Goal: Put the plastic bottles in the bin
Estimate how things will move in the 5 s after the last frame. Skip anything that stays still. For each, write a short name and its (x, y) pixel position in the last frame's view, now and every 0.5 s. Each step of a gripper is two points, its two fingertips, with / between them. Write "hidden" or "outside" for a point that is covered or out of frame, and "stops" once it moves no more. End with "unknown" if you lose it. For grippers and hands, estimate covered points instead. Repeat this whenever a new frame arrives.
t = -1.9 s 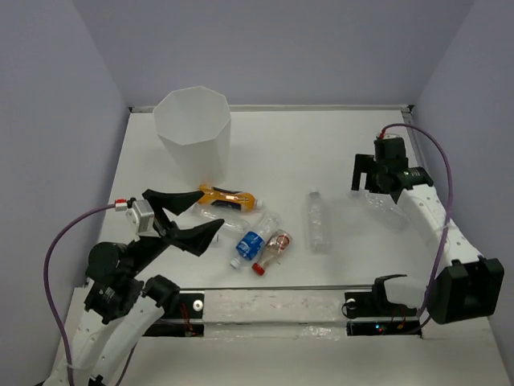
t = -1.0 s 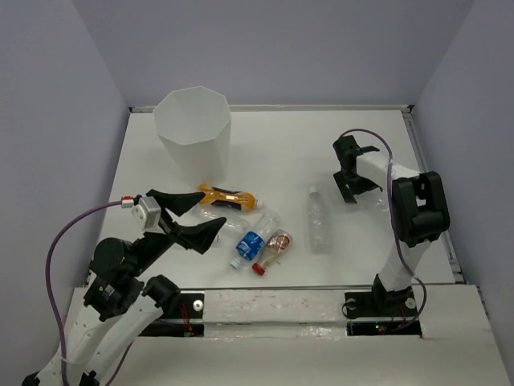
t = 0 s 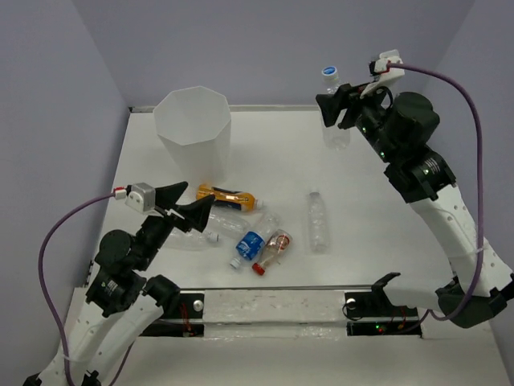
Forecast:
clear bottle with blue cap: (334, 110) (212, 92) (196, 119) (203, 132) hidden hidden hidden hidden hidden (191, 151) (191, 151)
clear bottle with white cap: (318, 222) (318, 222) (318, 222) (318, 222) (318, 222) (320, 222) (318, 164) (233, 92) (208, 96) (203, 127) (202, 129)
robot's left gripper: (187, 182)/(213, 193) (163, 180)/(192, 177) (162, 180)/(190, 177) (158, 181)/(186, 176) (159, 180)/(187, 177) (160, 180)/(188, 177) (160, 180)/(188, 177) (160, 180)/(188, 177) (160, 180)/(188, 178) (143, 184)/(170, 174) (109, 198)/(129, 174)
robot's right gripper: (319, 93)/(341, 87) (197, 72)/(212, 59) (167, 91)/(186, 73) (243, 113)/(269, 102) (306, 190)/(333, 188) (313, 203)/(329, 202) (308, 141)/(327, 141) (215, 50)/(234, 43) (179, 77)/(203, 62) (217, 124)/(235, 106) (198, 200)/(210, 180)

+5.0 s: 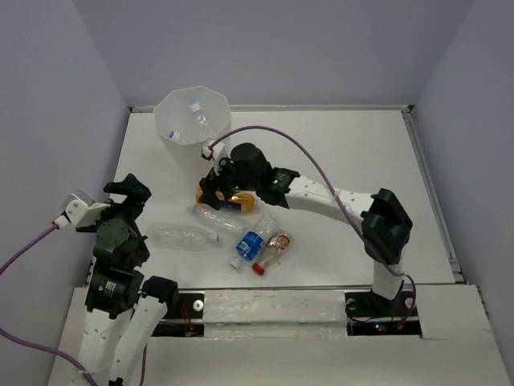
clear bottle with blue cap: (183, 236) (183, 236) (180, 232) (180, 236) (175, 214) (202, 98) (201, 120) (205, 142) (206, 146) stops
robot's left gripper: (109, 198)/(129, 174) (103, 203)/(121, 178) (100, 205)/(117, 179) (99, 205)/(117, 180) (98, 206)/(116, 181) (108, 198)/(129, 177) (120, 191)/(142, 174) (127, 187)/(150, 172) (132, 184)/(156, 170) stops
robot's right gripper: (198, 200)/(210, 180) (172, 227)/(181, 205) (164, 235)/(171, 213) (166, 247)/(172, 228) (159, 217)/(169, 201) (184, 91)/(202, 80) (178, 84)/(202, 71) (215, 113)/(235, 99) (280, 215)/(302, 214) (276, 238)/(297, 242) (276, 239)/(291, 243)

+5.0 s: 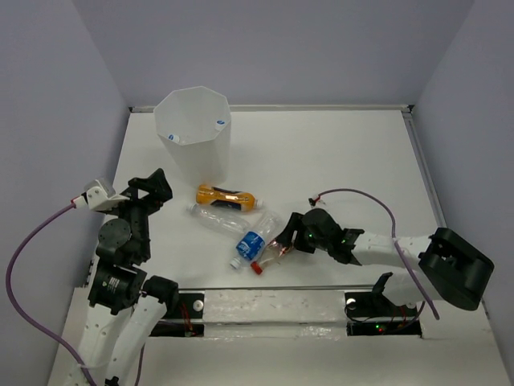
small bottle with red cap: (274, 252) (285, 249) (258, 168) (202, 96) (203, 124) (204, 131) stops
bottle with blue label: (255, 240) (255, 240) (255, 240) (255, 240) (255, 240) (255, 240) (256, 240) (261, 240) (267, 230) (263, 196) (221, 117)
robot's right gripper: (276, 239)/(291, 243) (291, 236)/(304, 238) (260, 147)/(276, 140) (190, 83)/(217, 68) (231, 125)/(259, 113) (267, 205)/(290, 208) (260, 217)/(282, 223) (268, 219)/(286, 226) (280, 209)/(300, 211) (271, 162)/(292, 159) (222, 68)/(248, 59)

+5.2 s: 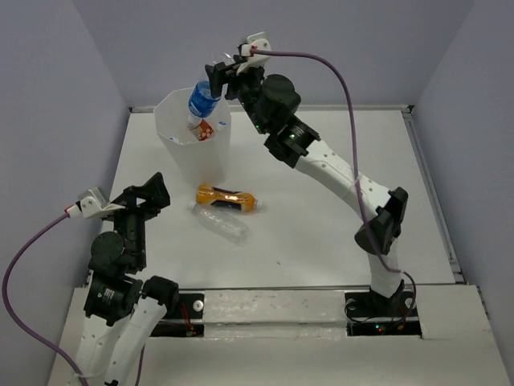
bottle with blue label: (208, 92) (194, 121) stops
clear bottle with white cap: (220, 222) (220, 222) (220, 222) (220, 222) (218, 224) (209, 231) (197, 192) (209, 91) (193, 104) (187, 129) (187, 129)
robot's left gripper: (133, 185)/(158, 172) (133, 185)/(158, 172) (128, 186)/(153, 172) (125, 187)/(149, 171) (123, 187)/(147, 172) (122, 188)/(146, 172) (118, 190)/(142, 174) (119, 190)/(143, 174) (121, 189)/(146, 174) (122, 189)/(147, 174) (129, 186)/(154, 171)
robot's right gripper: (206, 64)/(231, 55) (200, 109)/(224, 92) (214, 175)/(214, 175) (206, 212)/(216, 198) (203, 227)/(214, 210) (192, 236)/(201, 220) (178, 190)/(189, 177) (195, 75)/(211, 67) (182, 96)/(200, 84) (220, 101)/(230, 93) (230, 184)/(243, 163)

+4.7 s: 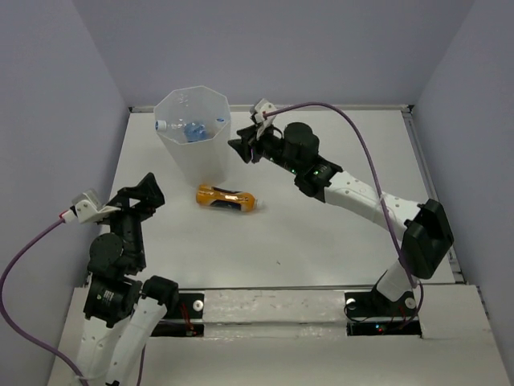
orange bottle: (228, 199) (228, 199) (228, 199) (225, 198) (219, 183) (213, 143) (207, 81) (200, 93) (202, 99) (202, 93) (193, 90)
robot's right gripper: (227, 142)/(235, 133) (229, 197)/(239, 175) (216, 209)/(225, 186) (203, 209)/(211, 187) (194, 217)/(198, 203) (185, 121)/(199, 102) (184, 68)/(197, 55) (176, 78)/(188, 66) (185, 88)/(195, 78) (183, 81)/(194, 70) (182, 81)/(197, 68)

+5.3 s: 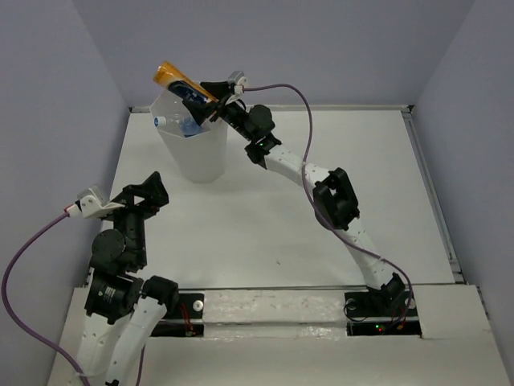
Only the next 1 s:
orange bottle: (187, 89) (198, 85) (198, 85)
robot's right gripper: (183, 101)/(200, 85) (183, 111)/(199, 94) (223, 120)/(223, 120)

